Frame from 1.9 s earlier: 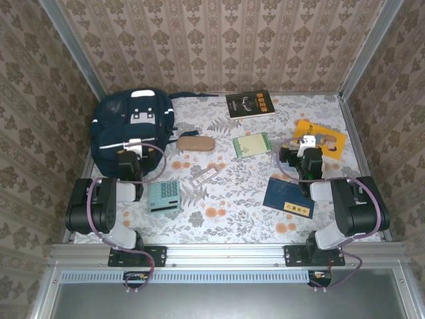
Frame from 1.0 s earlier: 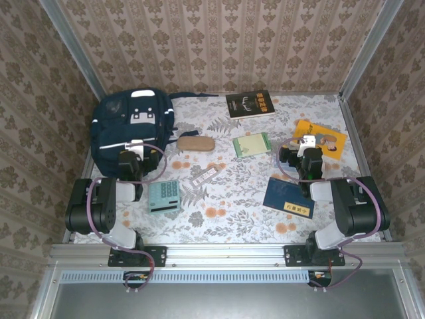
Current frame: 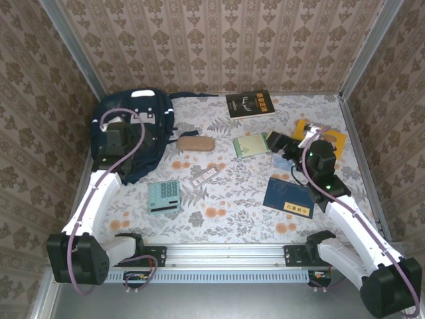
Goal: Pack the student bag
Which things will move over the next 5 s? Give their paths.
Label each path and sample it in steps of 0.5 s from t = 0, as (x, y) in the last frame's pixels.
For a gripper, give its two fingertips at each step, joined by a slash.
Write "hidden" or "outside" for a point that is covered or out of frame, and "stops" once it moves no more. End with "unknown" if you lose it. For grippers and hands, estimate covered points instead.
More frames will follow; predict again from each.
navy blue backpack: (132, 133) (133, 133) (134, 133) (139, 134) (158, 137) (160, 139) (162, 142) (164, 144) (165, 146) (168, 147) (181, 142)
brown glasses case: (196, 144) (196, 144) (196, 144) (201, 144) (220, 144) (226, 144) (232, 144) (236, 145) (240, 148) (242, 150) (242, 151)
teal calculator: (164, 197) (164, 197) (164, 197) (167, 199) (182, 206) (184, 209) (187, 211) stops
slim white labelled box: (205, 175) (205, 175) (205, 175) (205, 175) (206, 176) (210, 177) (215, 179) stops
small green notebook: (252, 145) (252, 145) (252, 145) (252, 145) (255, 144) (261, 143) (267, 142) stops
robot's left gripper: (121, 145)/(143, 133) (155, 154)/(170, 153) (154, 154)/(163, 155) (173, 149)/(173, 149) (206, 147)/(206, 147) (210, 150)/(210, 150) (194, 154)/(194, 154) (195, 161)/(195, 161) (195, 167)/(195, 167) (195, 167)/(195, 167) (191, 161)/(191, 161)
robot's right gripper: (272, 132)/(290, 137) (244, 149)/(263, 149) (240, 152)/(260, 150) (238, 154)/(258, 152) (242, 152)/(262, 150) (242, 152)/(262, 151) (239, 158)/(256, 157) (222, 151)/(232, 151) (201, 141)/(211, 143) (206, 145)/(206, 145) (220, 149)/(221, 149)

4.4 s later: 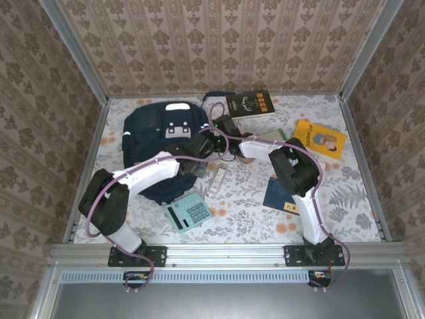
navy blue backpack: (166, 148) (178, 143) (190, 138) (200, 134) (200, 134) (200, 134) (198, 133) stops
robot's left gripper: (195, 166)/(195, 166) (191, 164)/(191, 164) (194, 161)/(194, 161) (193, 163)/(201, 167) (197, 160)/(207, 165) (207, 161)/(218, 169) (212, 162)/(212, 162) (202, 157)/(202, 157) stops
robot's right gripper: (204, 144)/(204, 144) (218, 147)/(218, 147) (223, 149)/(224, 150) (225, 152)/(227, 152) (221, 149)/(234, 149) (235, 148)/(249, 148) (238, 149)/(252, 150) (229, 149)/(238, 149) (218, 160)/(223, 159) (218, 159)/(225, 158) (220, 160)/(221, 160)

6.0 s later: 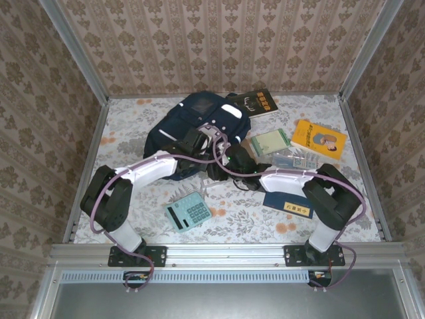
robot's left gripper: (203, 159)/(203, 159) (202, 157)/(210, 160) (202, 173)/(209, 175) (195, 167)/(203, 168) (199, 166)/(208, 168) (201, 166)/(208, 167) (202, 165)/(203, 165) (199, 166)/(199, 166) (188, 172)/(193, 172) (198, 167)/(205, 167) (198, 164)/(206, 165)
robot's right gripper: (209, 168)/(218, 165) (225, 154)/(236, 152) (227, 151)/(238, 150) (227, 151)/(238, 150) (227, 153)/(237, 152) (228, 152)/(238, 151) (227, 152)/(238, 152) (217, 154)/(228, 155) (213, 154)/(223, 157) stops

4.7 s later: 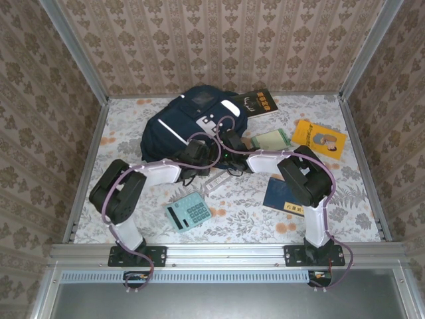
navy blue backpack: (193, 127) (193, 126) (196, 127) (198, 129) (198, 131) (198, 133) (198, 134) (198, 134) (204, 133) (214, 132) (216, 132)
brown glasses case: (243, 153) (243, 153) (243, 154) (244, 155) (244, 155) (244, 155) (244, 155) (244, 155) (244, 156) (258, 151) (261, 150)
slim white labelled box: (218, 181) (218, 181) (218, 180) (218, 180) (218, 180) (218, 180) (218, 180) (217, 179) (214, 178) (234, 183) (240, 184)
robot's left gripper: (199, 165)/(206, 165) (201, 164)/(204, 165) (199, 166)/(199, 166) (174, 168)/(174, 168) (163, 166)/(163, 166) (172, 171)/(172, 171) (175, 172)/(175, 172) (175, 172)/(175, 172) (177, 170)/(177, 170) (169, 170)/(169, 170) (196, 176)/(203, 178)
robot's right gripper: (212, 154)/(220, 156) (213, 153)/(221, 155) (216, 154)/(216, 154) (222, 151)/(223, 151) (225, 147)/(230, 148) (216, 149)/(227, 152) (204, 170)/(213, 174) (201, 167)/(204, 168) (218, 152)/(219, 153) (249, 143)/(250, 143) (248, 145)/(249, 145)

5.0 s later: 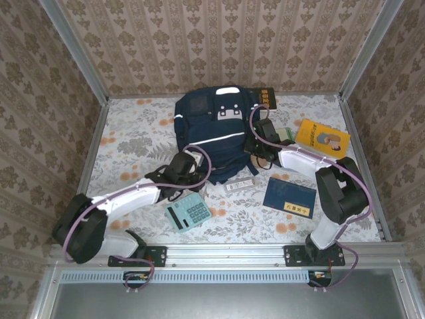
robot's left gripper: (196, 176)/(202, 178) (198, 168)/(208, 171) (206, 171)/(213, 173) (210, 175)/(216, 176) (211, 177)/(215, 178) (210, 178)/(210, 178) (183, 168)/(183, 168) (186, 168)/(186, 168) (183, 169)/(192, 170) (190, 172)/(198, 172) (190, 171)/(198, 171)
robot's right gripper: (248, 145)/(249, 145) (246, 144)/(247, 144) (246, 144)/(247, 144) (246, 144)/(247, 144) (246, 143)/(247, 144) (246, 144)/(247, 144) (250, 144)/(251, 144) (246, 141)/(257, 145) (233, 155)/(244, 158) stops

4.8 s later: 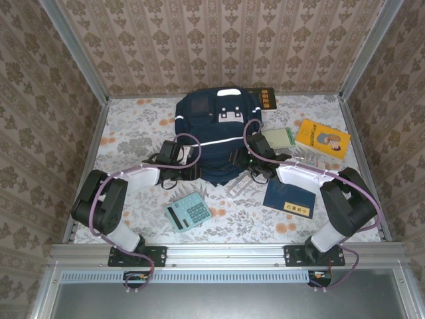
robot's left gripper: (191, 172)/(199, 172) (194, 169)/(198, 169) (197, 168)/(198, 168) (197, 168)/(198, 168) (193, 165)/(193, 165) (197, 169)/(201, 170) (204, 170)/(212, 172) (211, 169)/(218, 170) (217, 166)/(219, 166) stops
robot's right gripper: (234, 158)/(245, 161) (234, 158)/(244, 161) (234, 159)/(243, 162) (238, 159)/(239, 159) (251, 144)/(252, 144) (250, 141)/(260, 144) (237, 154)/(245, 155) (235, 158)/(243, 159) stops

